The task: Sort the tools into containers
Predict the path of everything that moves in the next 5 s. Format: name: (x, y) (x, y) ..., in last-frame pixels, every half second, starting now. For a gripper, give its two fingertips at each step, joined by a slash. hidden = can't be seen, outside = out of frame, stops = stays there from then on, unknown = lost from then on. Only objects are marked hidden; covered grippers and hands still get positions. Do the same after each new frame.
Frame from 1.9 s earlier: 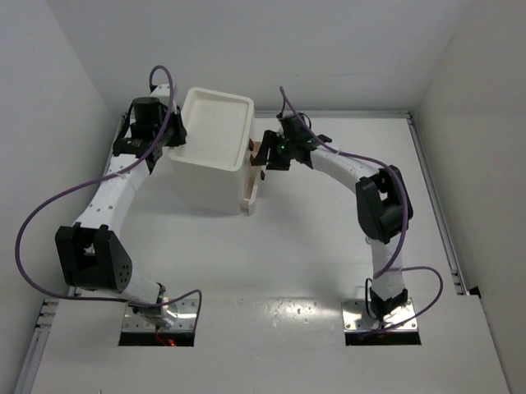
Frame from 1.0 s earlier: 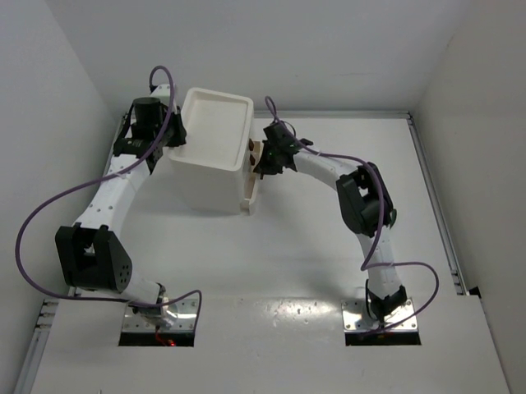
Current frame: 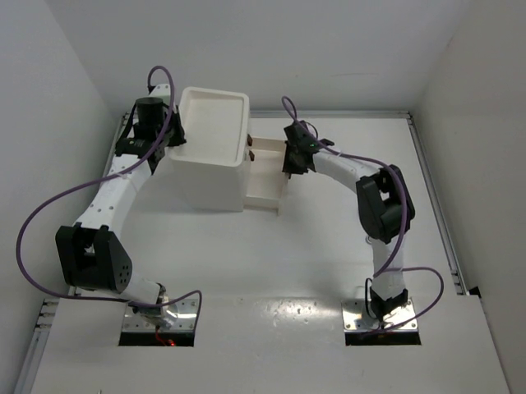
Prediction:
green-handled pliers: hidden hidden (377, 226) (377, 226) (377, 226) (377, 226) (377, 226) (377, 226) (366, 212) (324, 172) (294, 164)
robot's left gripper: (177, 131)/(181, 131) (181, 131)/(185, 132) (181, 131)/(185, 132) (169, 131)/(191, 132) (169, 132)/(192, 133) (166, 134)/(190, 135) (165, 134)/(189, 135) (164, 134)/(188, 135) (164, 134)/(188, 135) (170, 133)/(187, 133) (181, 132)/(186, 133)
robot's right gripper: (287, 170)/(291, 170) (291, 169)/(296, 170) (298, 162)/(316, 162) (333, 175)/(349, 170) (378, 196)/(393, 193) (398, 223)/(413, 225) (395, 215)/(407, 218) (391, 213)/(399, 215) (388, 207)/(390, 207) (349, 158)/(350, 159) (314, 150)/(316, 150)

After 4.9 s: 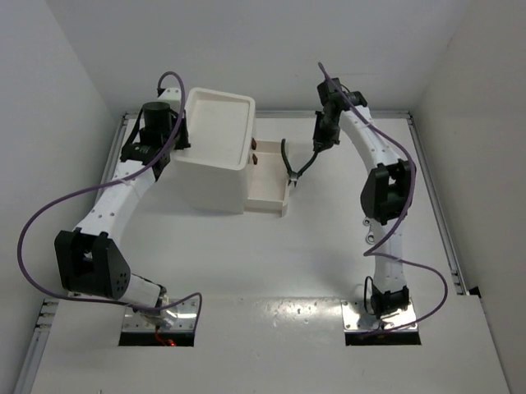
white drawer with brown handle: (267, 176) (267, 176) (267, 176) (267, 176) (267, 176) (267, 176) (267, 176) (267, 175) (267, 175) (258, 174) (242, 173)
green-handled pliers: (297, 163) (283, 167) (270, 171) (264, 178) (262, 179) (260, 181) (260, 182) (260, 181) (261, 181) (252, 180) hidden
robot's right gripper: (318, 150)/(320, 150) (303, 157)/(305, 157) (288, 159)/(290, 159) (279, 166)/(280, 166) (277, 168)/(279, 168) (267, 168)/(274, 169) (274, 140)/(283, 142) (316, 164)/(319, 165) (301, 173)/(302, 174) (283, 174)/(284, 175) (268, 172)/(269, 172)

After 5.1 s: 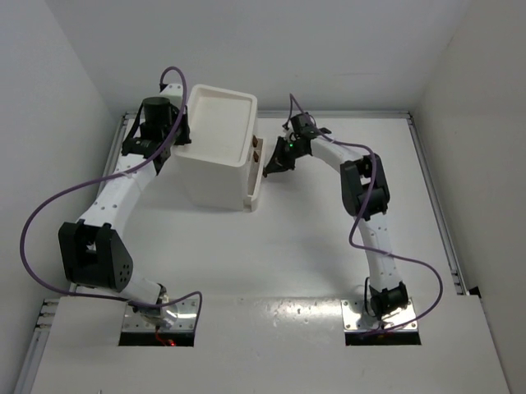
white drawer cabinet with tray top: (217, 148) (217, 148) (220, 148) (235, 151) (251, 157) stops
white drawer with brown handle: (239, 172) (229, 171) (232, 171) (245, 174) (260, 180) stops
robot's left gripper: (187, 130)/(191, 130) (187, 130)/(191, 130) (191, 129)/(195, 129) (204, 130)/(208, 131) (224, 135)/(228, 136) (223, 135)/(240, 136) (212, 103)/(236, 108) (148, 93)/(184, 91) (128, 109)/(163, 104) stops
robot's right gripper: (264, 172)/(265, 173) (254, 173)/(256, 174) (267, 166)/(272, 170) (309, 133)/(320, 137) (332, 151)/(347, 157) (339, 160)/(357, 166) (345, 169)/(363, 174) (374, 201)/(388, 204) (373, 210)/(385, 213) (375, 210)/(383, 212) (375, 210)/(377, 210)

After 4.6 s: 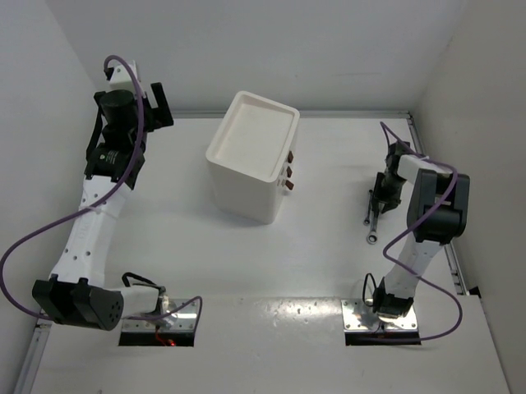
large silver wrench: (376, 213) (374, 213) (365, 190) (355, 166) (344, 143) (300, 119) (269, 119) (263, 129) (257, 138) stops
robot's left gripper: (128, 109)/(162, 104) (132, 111)/(166, 106) (140, 113)/(173, 109) (143, 114)/(176, 110) (148, 116)/(180, 112) (154, 117)/(186, 114) (153, 117)/(185, 115) (152, 118)/(184, 116) (152, 121)/(183, 119) (152, 122)/(184, 120) (151, 118)/(183, 116)
robot's right gripper: (374, 210)/(382, 212) (375, 210)/(377, 210) (372, 202)/(374, 203) (358, 183)/(360, 184) (344, 136)/(345, 137) (302, 109)/(303, 110) (266, 114)/(267, 116) (260, 128)/(262, 129) (251, 129)/(260, 133) (261, 116)/(270, 118) (351, 153)/(362, 156)

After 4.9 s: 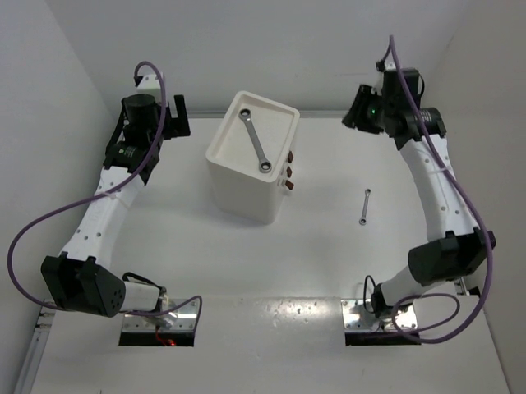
small silver wrench: (365, 207) (365, 207) (365, 207) (365, 207) (365, 207) (364, 205) (357, 189) (350, 172) (337, 112) (295, 110) (272, 118)
robot's left gripper: (151, 119)/(183, 117) (150, 119)/(182, 117) (149, 121)/(181, 119) (151, 122)/(183, 120) (153, 123)/(184, 122) (152, 123)/(183, 121) (151, 123)/(183, 121) (152, 124)/(183, 122) (155, 126)/(186, 125) stops
robot's right gripper: (343, 122)/(354, 124) (362, 210)/(370, 212) (360, 203)/(366, 206) (366, 204)/(373, 206) (363, 206)/(370, 208) (363, 207)/(368, 208) (364, 207)/(364, 207) (349, 186)/(350, 186) (334, 109)/(335, 109) (282, 102)/(282, 102) (268, 123)/(269, 123)

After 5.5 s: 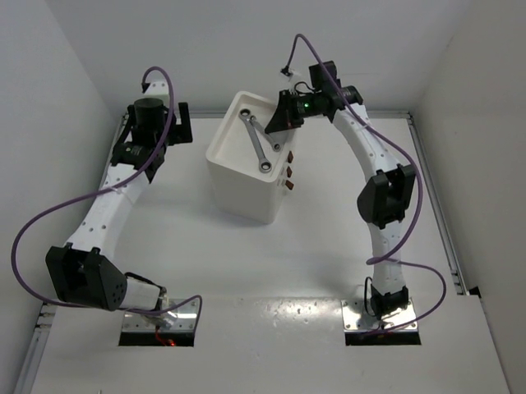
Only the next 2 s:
robot's left gripper: (154, 128)/(185, 127) (153, 129)/(184, 128) (152, 119)/(185, 119) (142, 152)/(172, 151) (136, 187)/(165, 184)
robot's right gripper: (267, 131)/(267, 131) (264, 127)/(270, 127) (275, 97)/(283, 96) (363, 164)/(379, 164) (376, 181)/(391, 181)

